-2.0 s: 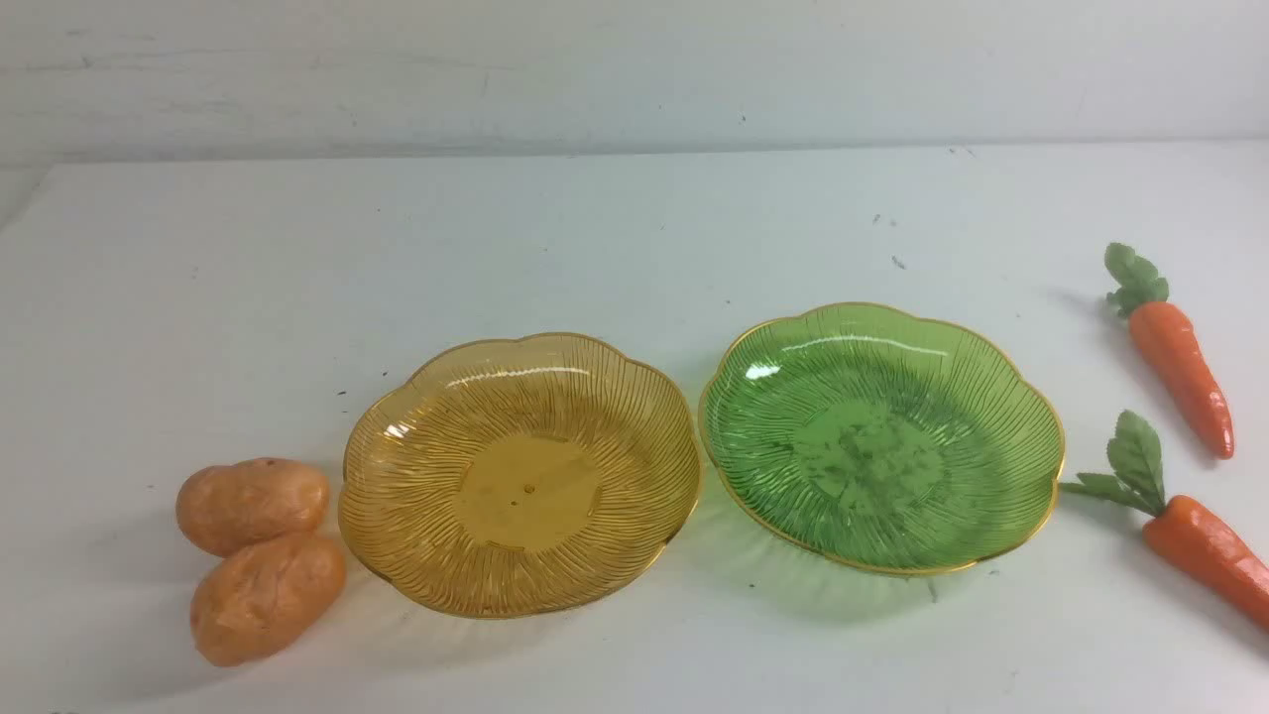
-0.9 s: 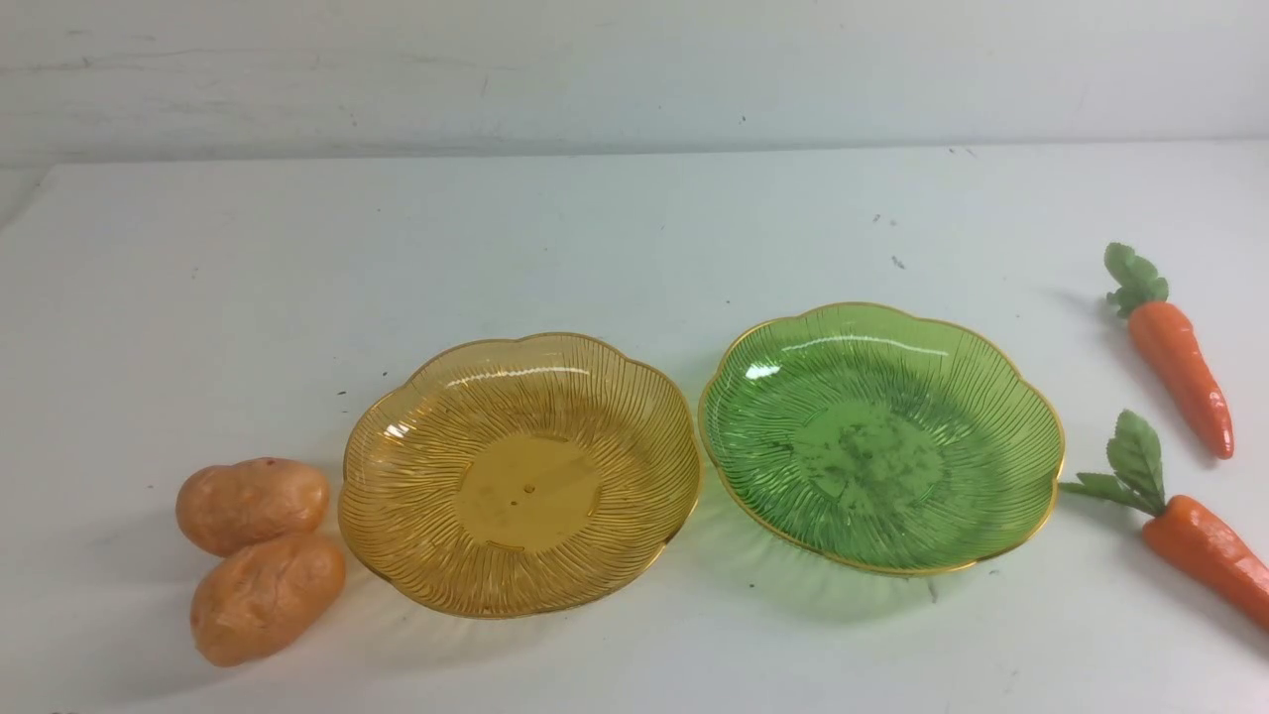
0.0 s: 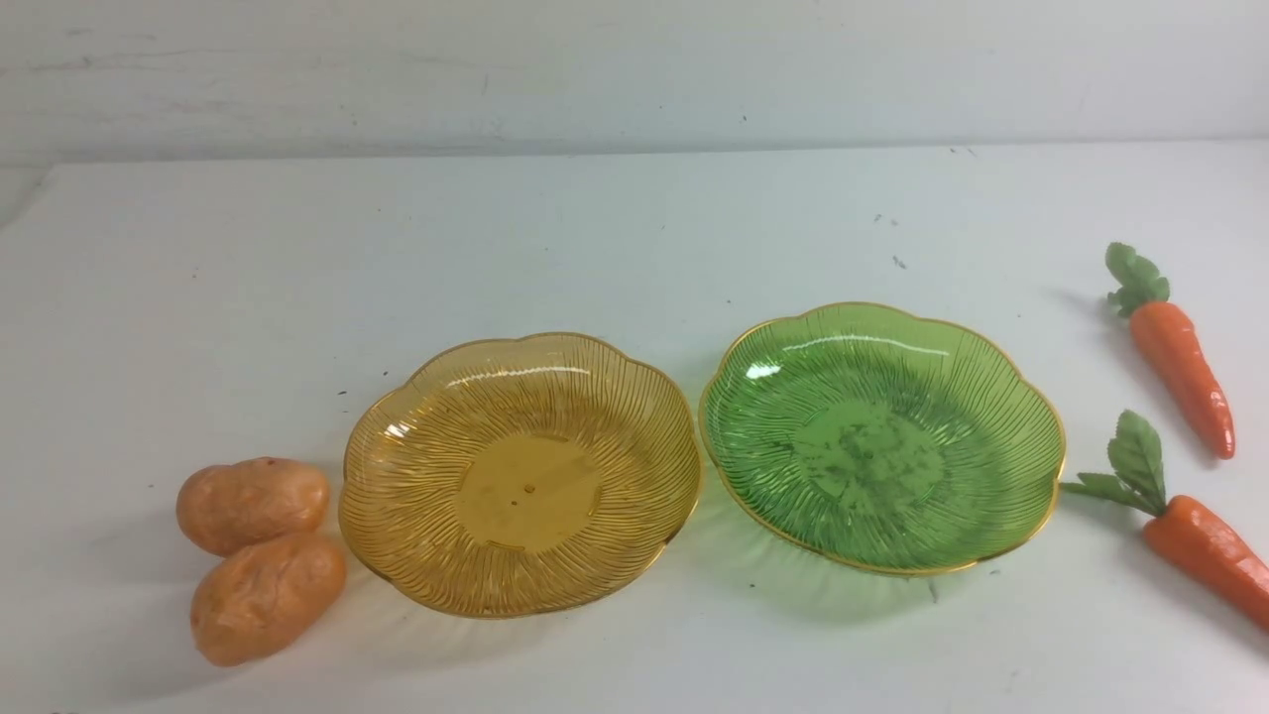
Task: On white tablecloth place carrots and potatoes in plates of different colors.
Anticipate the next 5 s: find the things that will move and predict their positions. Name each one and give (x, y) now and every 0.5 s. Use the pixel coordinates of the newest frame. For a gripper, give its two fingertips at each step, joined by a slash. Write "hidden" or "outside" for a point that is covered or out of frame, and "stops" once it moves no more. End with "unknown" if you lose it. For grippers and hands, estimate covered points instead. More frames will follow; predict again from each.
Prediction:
orange carrot with green leaves: (1200, 539) (1200, 539) (1200, 539) (1212, 540) (1223, 541) (1153, 376) (929, 400) (900, 430) stops
orange carrot with green leaves: (1172, 351) (1172, 351) (1172, 351) (1172, 351) (1172, 351) (1172, 351) (1172, 351) (1172, 351) (1175, 352) (1157, 358) (1013, 373)
robot's right gripper: outside outside (1260, 590)/outside (1227, 638)/outside outside (1035, 391)/(1086, 398) (895, 446)/(973, 438) (1207, 338)/(1217, 337) (1144, 435)/(1213, 436) (1178, 442)/(1219, 447) (957, 452)/(998, 449)

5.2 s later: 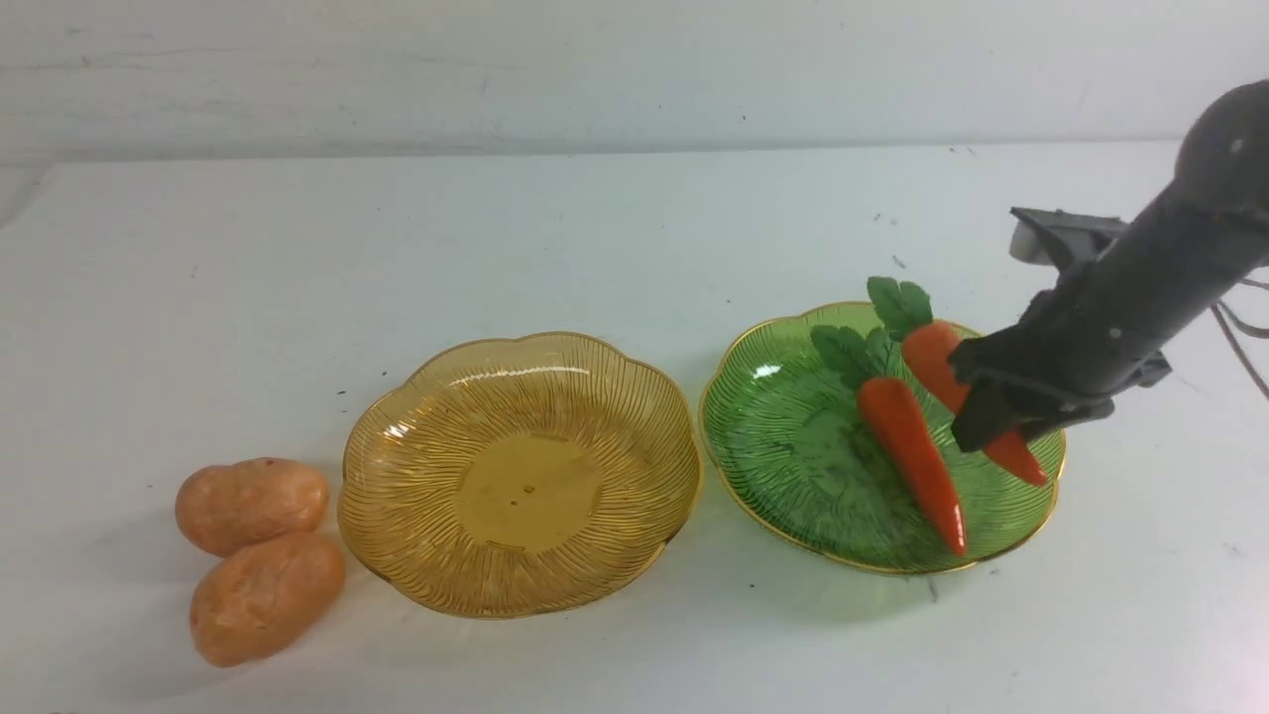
orange carrot with green leaves: (956, 379) (934, 411) stops
brown potato: (268, 597) (268, 597) (268, 597) (268, 597) (268, 597) (268, 597) (268, 597) (268, 597) (266, 610) (333, 549) (503, 417)
robot's left gripper: outside outside outside (143, 686)/(143, 686) (177, 668)/(178, 668) (283, 591)/(285, 591) (232, 572)/(284, 590) (217, 581)/(301, 623) (226, 621)/(281, 645) (287, 428)/(350, 435) (528, 427)/(593, 439)
robot's right gripper: (945, 447)/(1017, 445) (1005, 431)/(1047, 429) outside outside outside outside outside outside outside stops

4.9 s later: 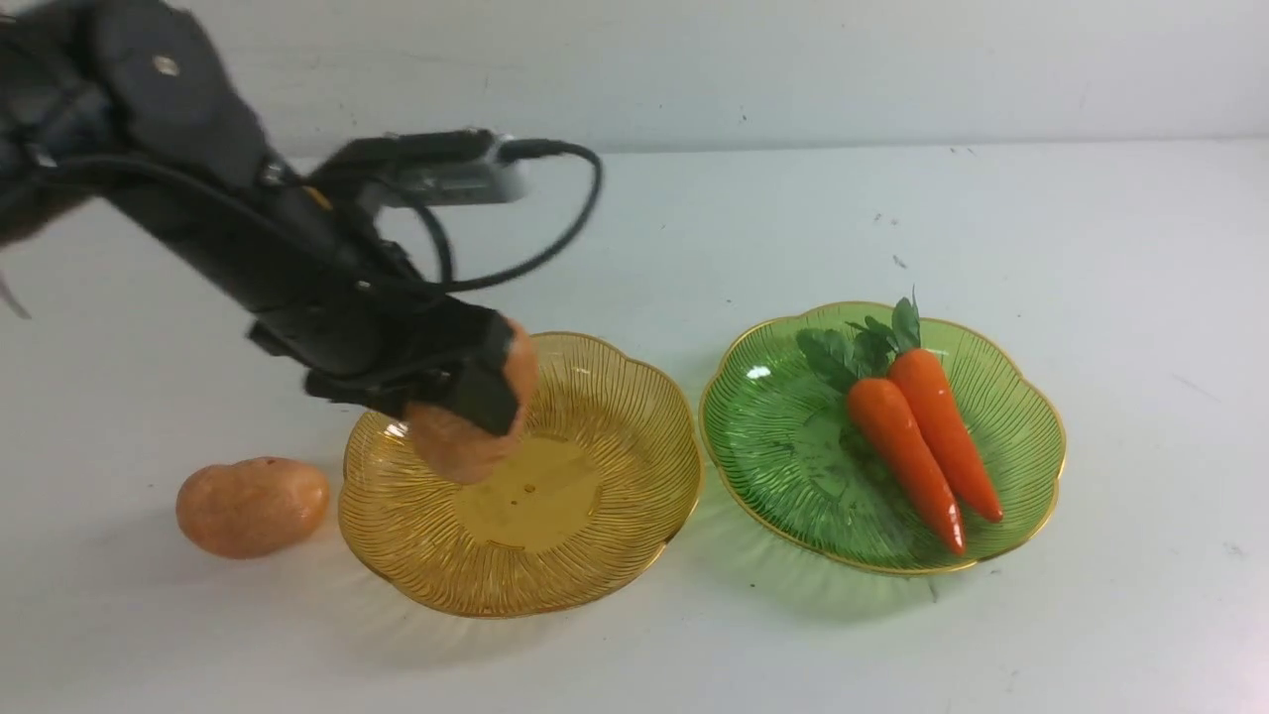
brown potato: (472, 401) (605, 472) (621, 503) (560, 537) (576, 522) (580, 518) stops
brown potato: (252, 506) (252, 506) (252, 506) (252, 506) (254, 506) (334, 475) (434, 437) (497, 428) (502, 458) stops
robot's left gripper: (500, 422)/(560, 430) (532, 419)/(609, 438) (344, 334)/(345, 335) (189, 421)/(217, 424) (229, 454)/(296, 483) (228, 496)/(280, 520) (380, 324)/(431, 323) (459, 415)/(526, 431) (453, 314)/(519, 333) (487, 304)/(487, 304) (478, 269)/(478, 269)

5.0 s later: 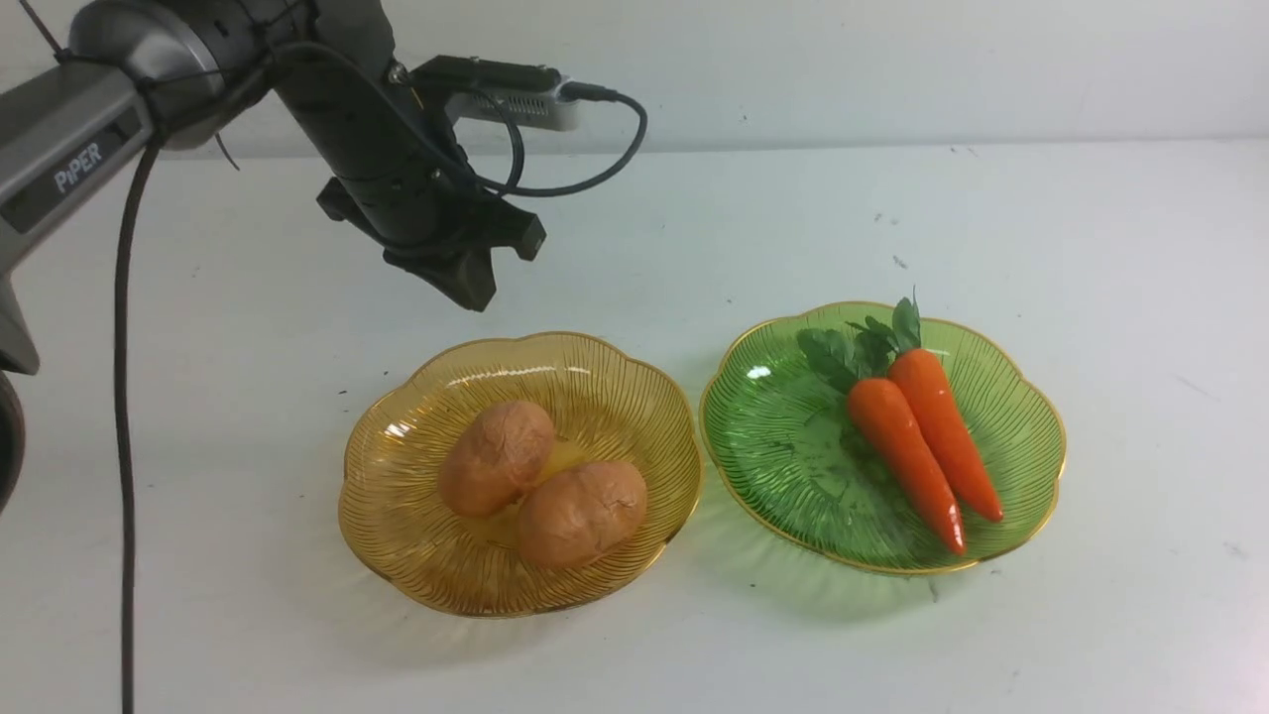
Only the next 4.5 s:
robot's left gripper: (480, 279)/(480, 279) (410, 123)/(410, 123) (120, 363)/(120, 363) outside outside (19, 584)/(19, 584) (68, 628)/(68, 628) outside outside outside

